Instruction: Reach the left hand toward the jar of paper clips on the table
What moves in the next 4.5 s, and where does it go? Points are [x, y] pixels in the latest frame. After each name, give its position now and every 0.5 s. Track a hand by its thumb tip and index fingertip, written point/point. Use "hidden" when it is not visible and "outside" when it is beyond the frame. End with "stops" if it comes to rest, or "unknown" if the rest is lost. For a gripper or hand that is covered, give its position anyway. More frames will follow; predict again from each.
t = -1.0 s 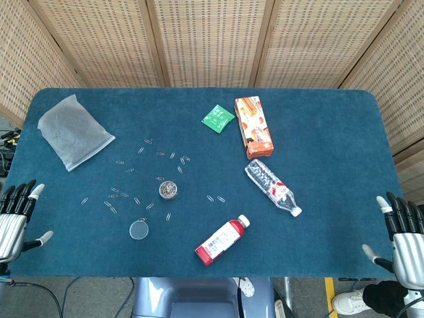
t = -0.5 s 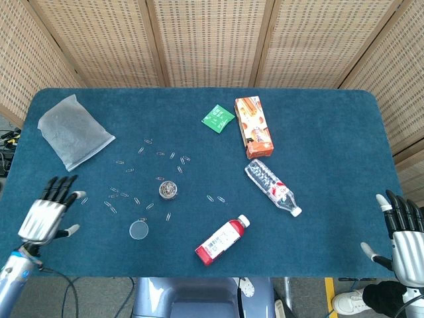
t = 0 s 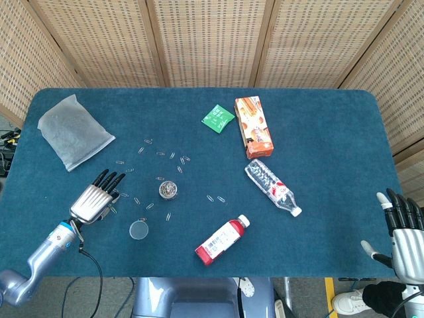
left robot hand: [109, 209]/[118, 195] [109, 212]/[119, 201] [112, 211]/[120, 203] [113, 211]/[119, 206] [114, 210]/[117, 207] [117, 208]/[120, 204] [143, 191]/[146, 186] [166, 192]/[170, 188] [166, 192]/[170, 188] [160, 190]/[173, 161]

